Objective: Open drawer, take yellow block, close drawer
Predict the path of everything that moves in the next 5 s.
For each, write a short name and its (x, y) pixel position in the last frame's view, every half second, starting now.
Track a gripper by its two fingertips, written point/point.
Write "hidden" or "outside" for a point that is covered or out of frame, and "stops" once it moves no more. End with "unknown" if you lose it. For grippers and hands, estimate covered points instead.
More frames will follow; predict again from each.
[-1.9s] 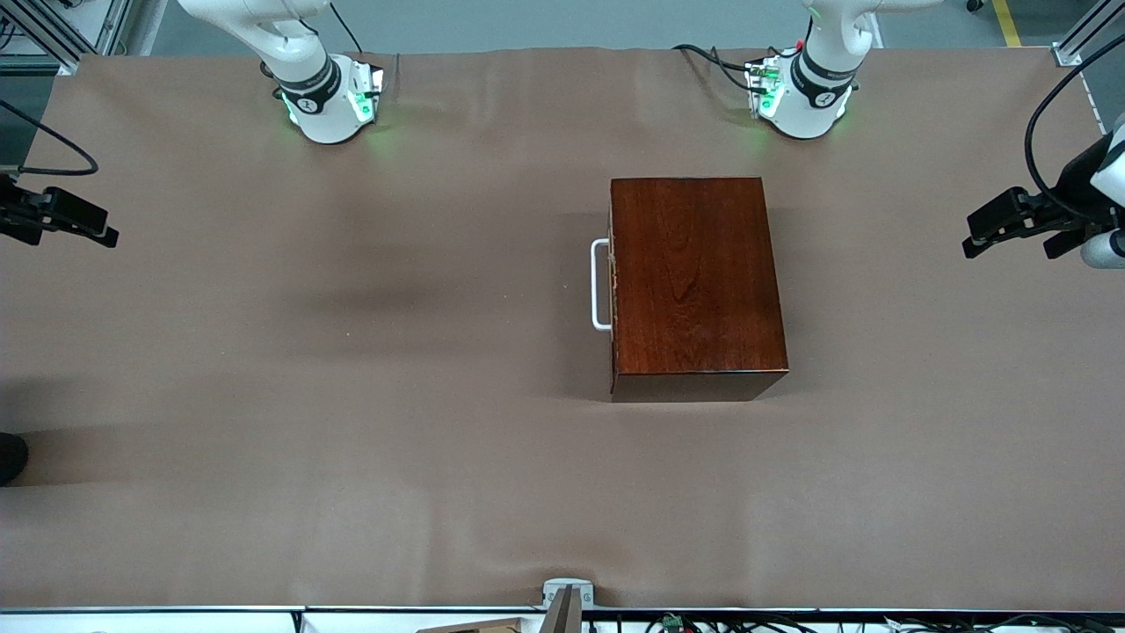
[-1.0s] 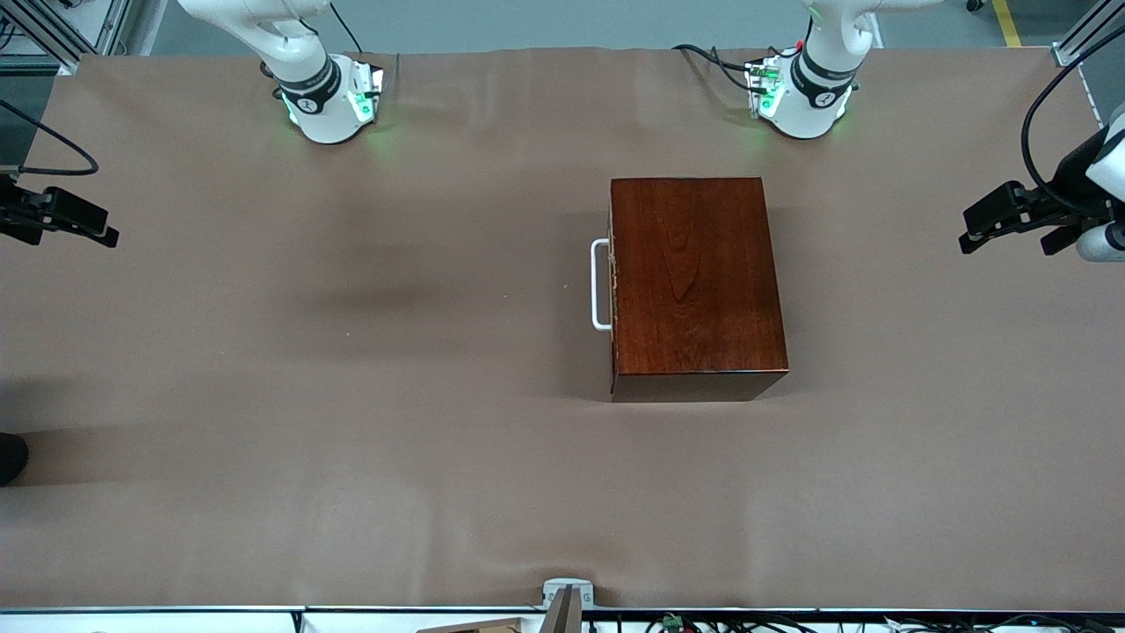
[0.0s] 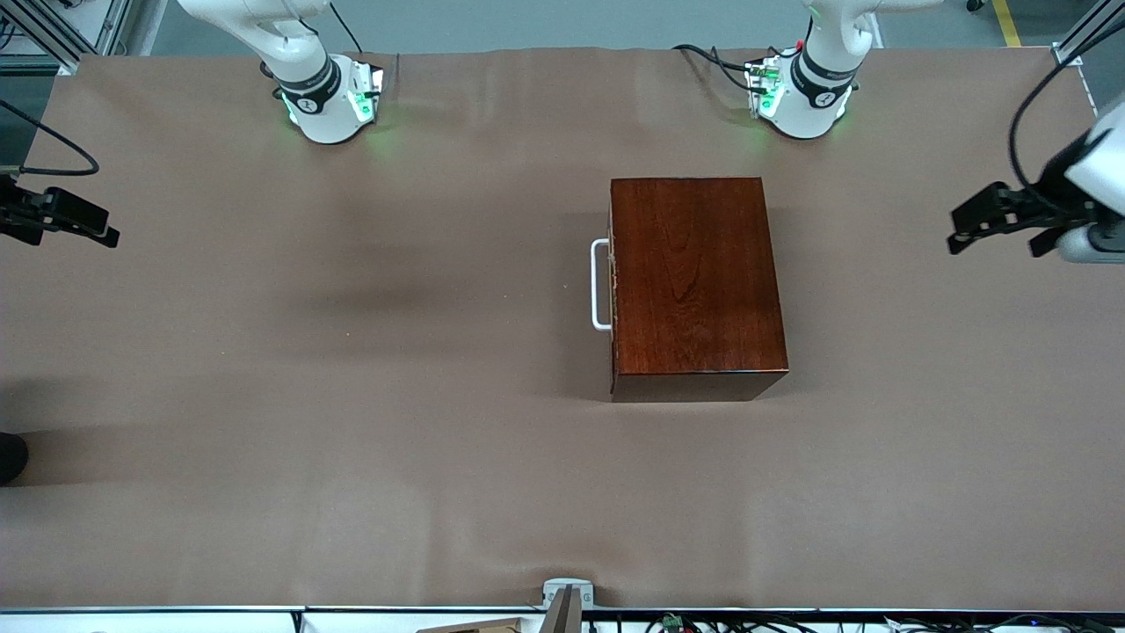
robot's left gripper: (955, 248)/(1031, 250) (791, 236)/(864, 244) (611, 181)/(679, 188) (536, 195)/(594, 199) (536, 240)/(587, 242) (546, 262)/(595, 263) (551, 277)/(599, 277) (546, 282)/(593, 280) (547, 282)/(595, 280) (553, 287)/(601, 282) (544, 287)/(591, 280)
robot's right gripper: (43, 238)/(114, 240) (43, 238)/(114, 240) (44, 239)/(114, 241) (36, 236)/(107, 240) (27, 226)/(98, 231) (3, 222)/(73, 231) (16, 237)/(85, 244) (50, 252)/(115, 257) (61, 259)/(124, 264) (73, 263)/(134, 269) (69, 263)/(131, 269)

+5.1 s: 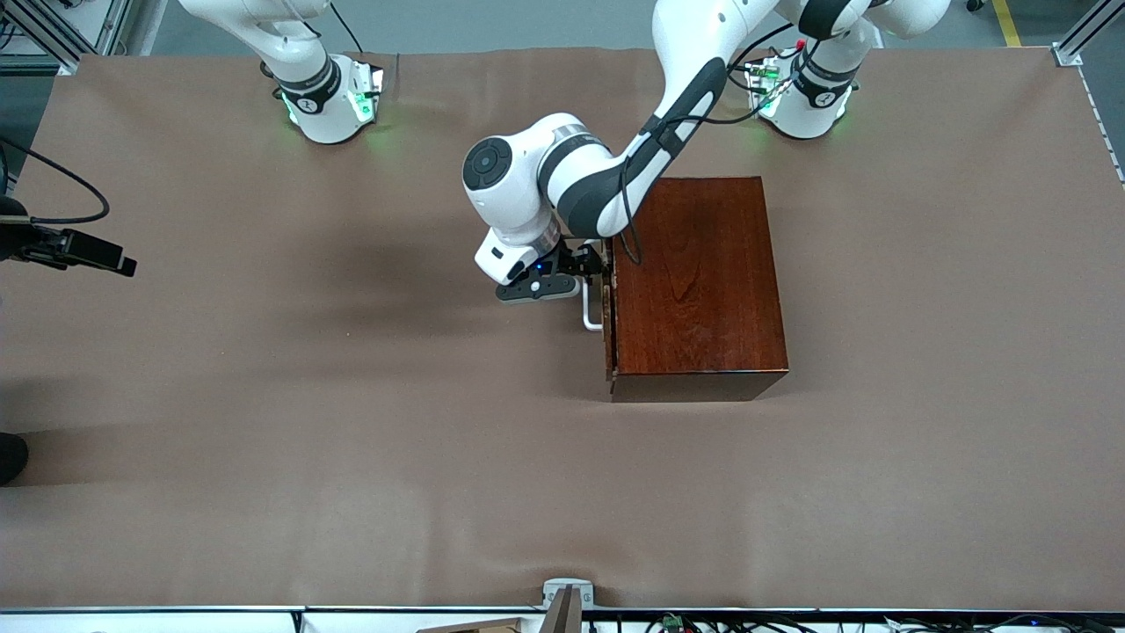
wooden drawer with white handle: (678, 287) (661, 287) (654, 287) (647, 287) (642, 287) (635, 287) (621, 287) (609, 287) (602, 287) stops
yellow block: hidden hidden hidden (615, 290) (612, 290) (605, 290) (593, 290) (581, 290) (574, 290) stops
robot's left gripper: (540, 287)/(587, 280) (522, 287)/(570, 282) (518, 290)/(566, 286) (507, 287)/(555, 284) (505, 287)/(553, 283) (498, 285)/(547, 282) (483, 283)/(532, 281) (469, 280)/(519, 280) stops
robot's right gripper: (69, 263)/(131, 269) (69, 263)/(131, 269) (82, 257)/(139, 276) (102, 256)/(154, 282) (106, 255)/(157, 285) (122, 253)/(169, 288) (135, 251)/(179, 291) (161, 248)/(198, 294) (197, 248)/(223, 302) (238, 251)/(253, 311) (181, 265)/(182, 327)

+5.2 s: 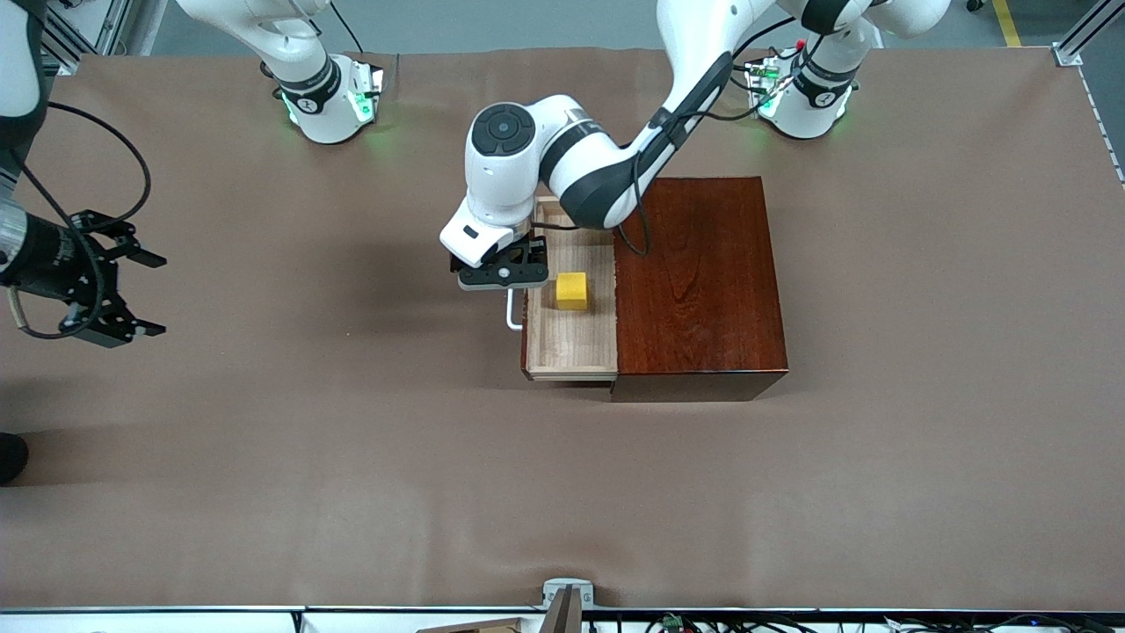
robot's left gripper: (471, 278)/(523, 275) (500, 255)/(562, 248) (647, 266)/(714, 252) (769, 270)/(836, 248) (897, 269)/(967, 255) (950, 263)/(1026, 263) (946, 253)/(1021, 253) (948, 244)/(1023, 244) stops
robot's right gripper: (160, 266)/(159, 329) (164, 266)/(164, 329) (269, 260)/(275, 323) (389, 265)/(396, 324) (495, 259)/(496, 315) (543, 259)/(542, 311) (560, 257)/(562, 306) (565, 264)/(567, 312) (569, 270)/(571, 317) (571, 279)/(573, 317) (570, 288)/(571, 315)

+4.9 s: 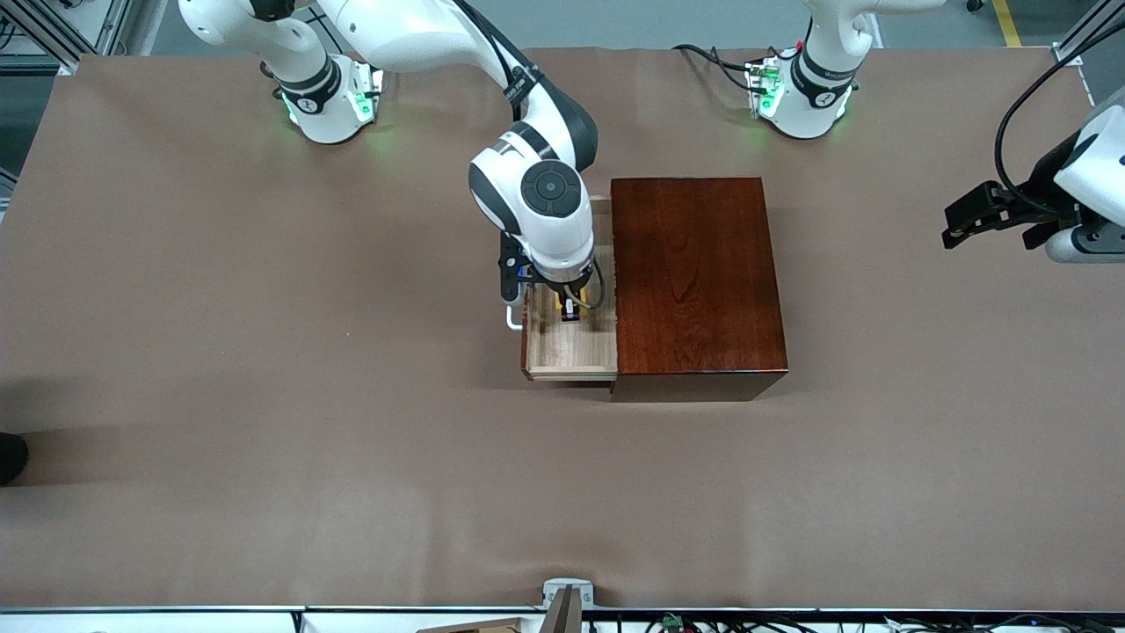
yellow block: (571, 294) (569, 291) (525, 272) (435, 294) (348, 321) (265, 351) (225, 384) (236, 392) (241, 394) stops
robot's left gripper: (949, 242)/(1024, 242) (950, 242)/(1025, 242) (951, 242)/(1026, 242) (950, 242)/(1025, 242) (896, 232)/(972, 240) (761, 188)/(832, 211) (635, 164)/(690, 204) (509, 182)/(536, 234) (485, 225)/(488, 272) (500, 247)/(500, 292) (512, 255)/(513, 300)
robot's right gripper: (570, 287)/(572, 314) (568, 282)/(571, 310) (523, 259)/(532, 289) (434, 285)/(452, 313) (315, 318)/(339, 339) (247, 347)/(275, 360) (213, 384)/(241, 390) (223, 392)/(250, 394) (232, 397)/(259, 399) (221, 396)/(265, 402) (189, 377)/(237, 383)

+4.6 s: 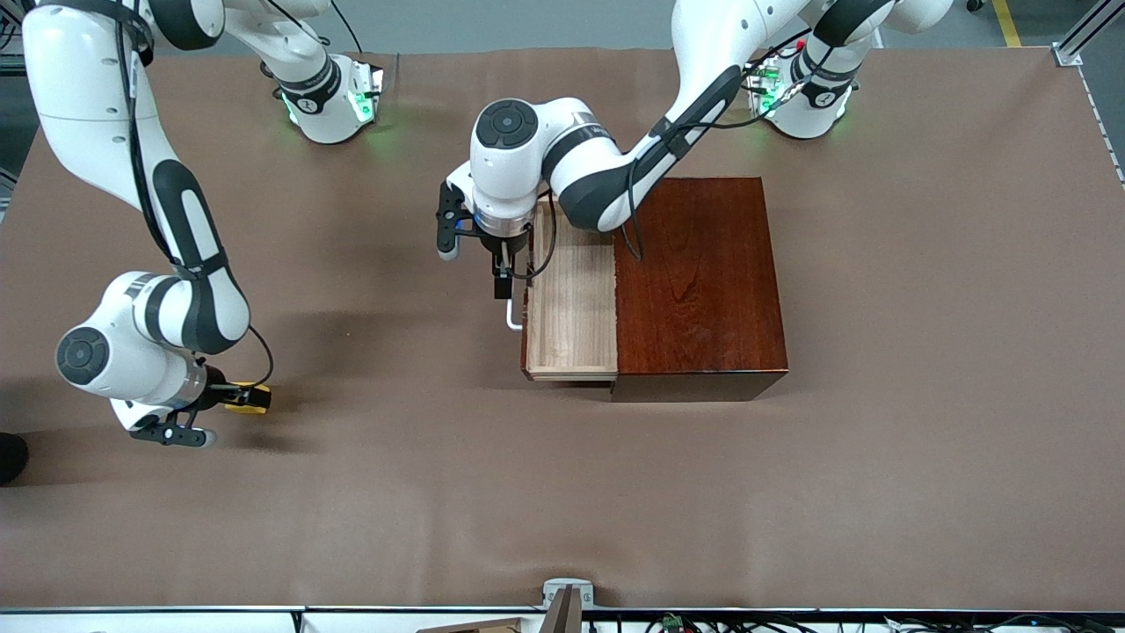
wooden drawer with white handle: (599, 287) (614, 287) (629, 287) (645, 287) (665, 287) (685, 287) stops
robot's left gripper: (501, 249)/(502, 294) (515, 256)/(516, 301) (534, 258)/(535, 303) (561, 256)/(563, 303) (590, 257)/(592, 303) (606, 256)/(608, 303) (606, 256)/(607, 302) (559, 265)/(576, 306) (581, 254)/(644, 268) (764, 263)/(839, 249) (951, 257)/(1031, 254)
robot's right gripper: (218, 396)/(263, 402) (174, 366)/(224, 371) (120, 300)/(176, 302) (75, 256)/(138, 257) (50, 237)/(116, 239) (81, 231)/(147, 240) (80, 228)/(146, 238) (77, 229)/(143, 239) (75, 231)/(142, 242) (69, 230)/(135, 242) (64, 223)/(130, 233)

